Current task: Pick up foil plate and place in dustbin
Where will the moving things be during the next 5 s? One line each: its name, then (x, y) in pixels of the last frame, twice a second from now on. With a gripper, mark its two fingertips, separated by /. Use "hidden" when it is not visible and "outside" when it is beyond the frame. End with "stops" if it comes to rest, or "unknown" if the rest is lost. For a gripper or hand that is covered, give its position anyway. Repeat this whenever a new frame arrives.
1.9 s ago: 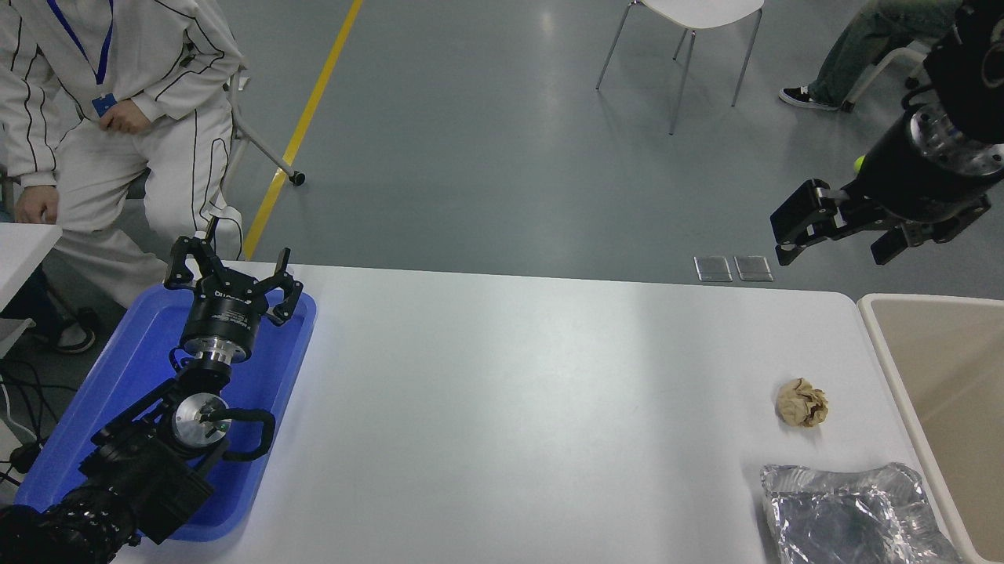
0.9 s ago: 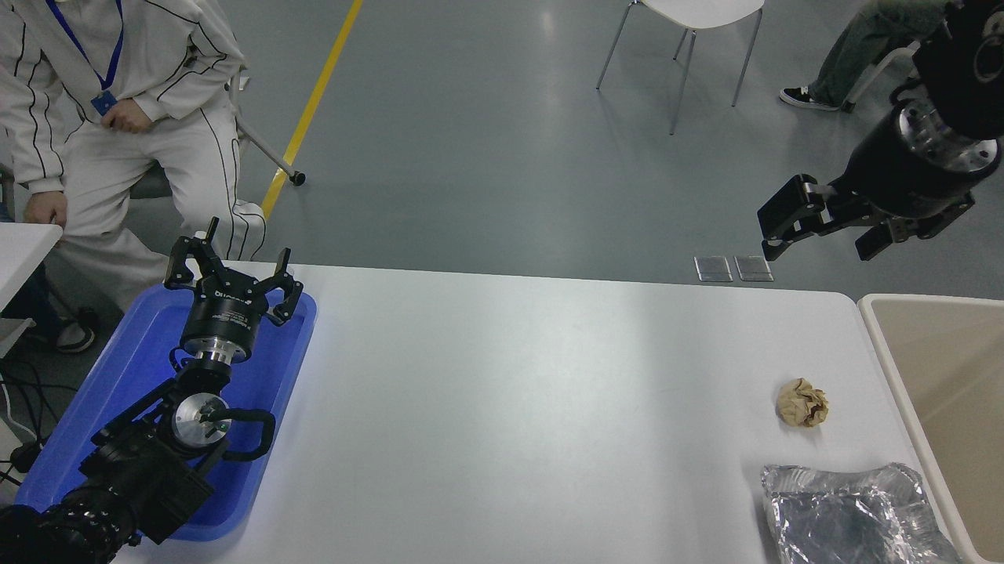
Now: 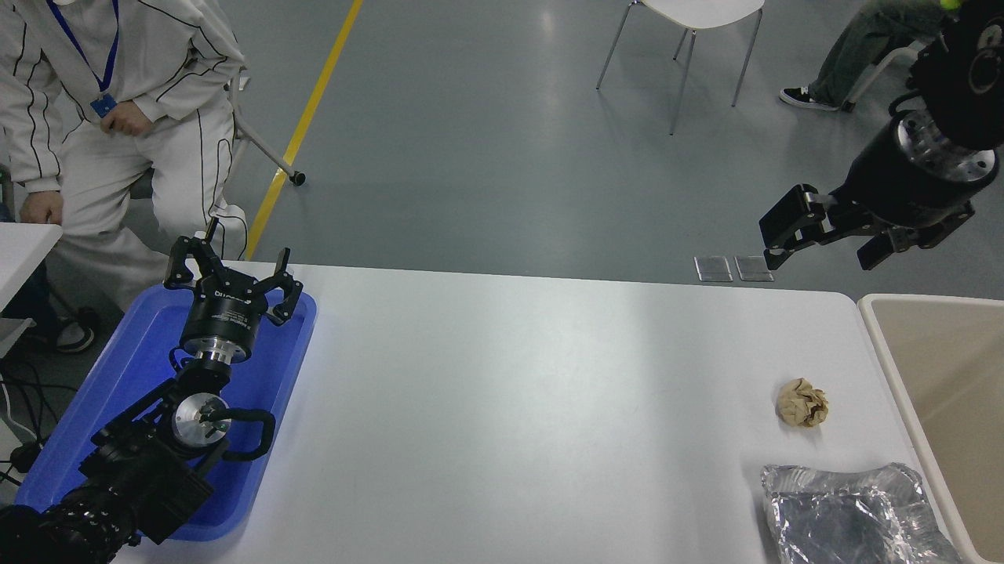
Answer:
crumpled foil tray: (858, 522) (858, 522) (858, 522) (858, 522) (858, 522) (858, 522) (858, 522) (858, 522) (858, 522) (852, 523) (834, 519)
robot's right gripper: (779, 263)/(866, 262) (776, 273)/(862, 272) (799, 286)/(887, 280) (860, 319)/(952, 318) (924, 406)/outside (927, 471)/(1002, 469) (935, 505)/outside (909, 521)/(979, 520) (932, 531)/(932, 531) (925, 534)/(925, 534) (916, 542)/(916, 542)

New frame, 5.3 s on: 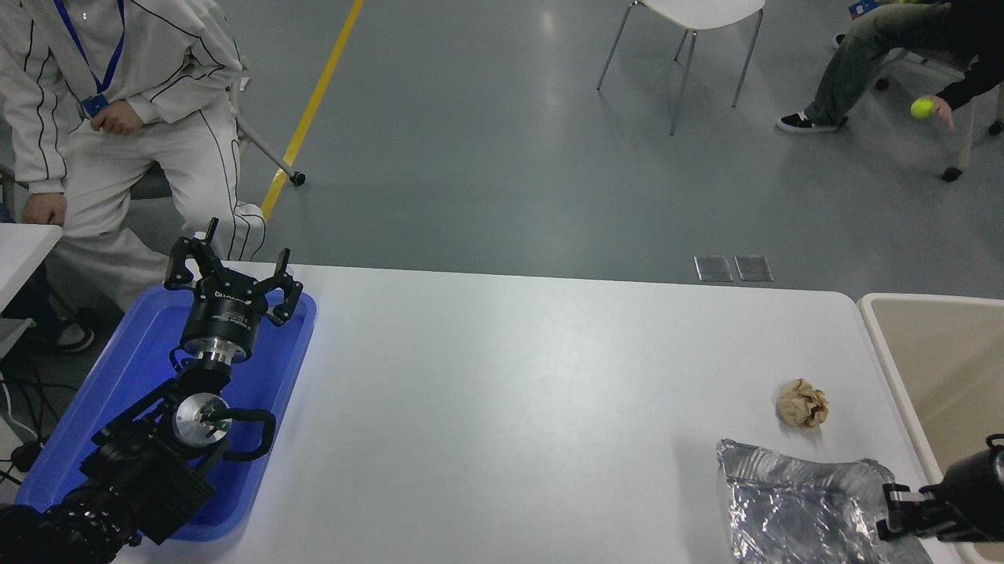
crumpled foil tray: (817, 514) (825, 468) (842, 376) (859, 303) (892, 292) (939, 279) (969, 293) (976, 329) (978, 360) (981, 375) (978, 406)
robot's right gripper: (892, 539)/(892, 539) (904, 513)/(904, 513) (917, 391)/(917, 391) (951, 312)/(951, 312) (982, 307)/(982, 307) outside outside outside outside outside outside

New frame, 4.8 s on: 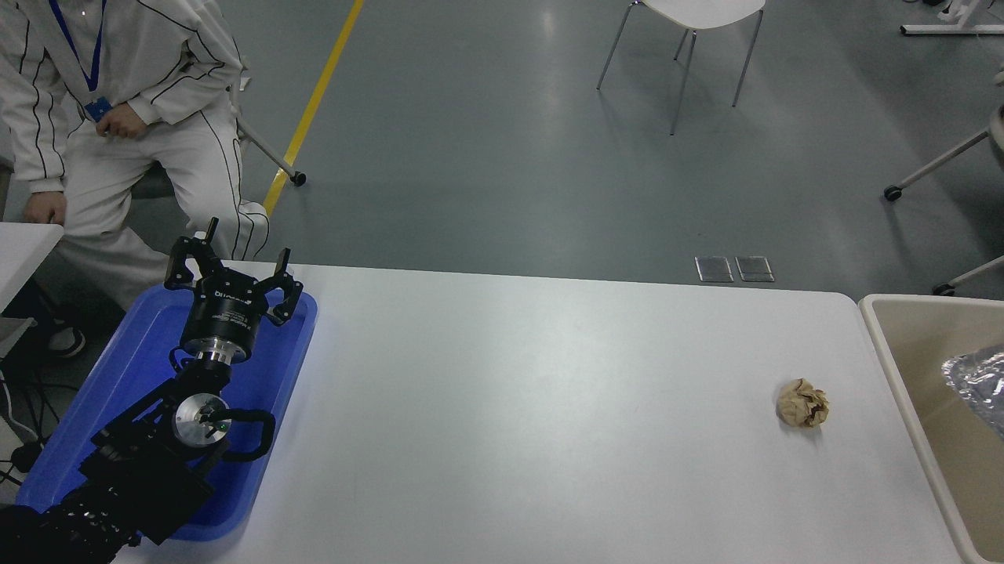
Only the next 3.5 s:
crumpled foil tray: (981, 384) (974, 443) hidden hidden hidden hidden hidden hidden
robot's right gripper: outside outside outside (993, 415)/outside (889, 416)/(967, 456) (848, 373)/(933, 400) (827, 283)/(914, 300) (824, 258)/(914, 264)

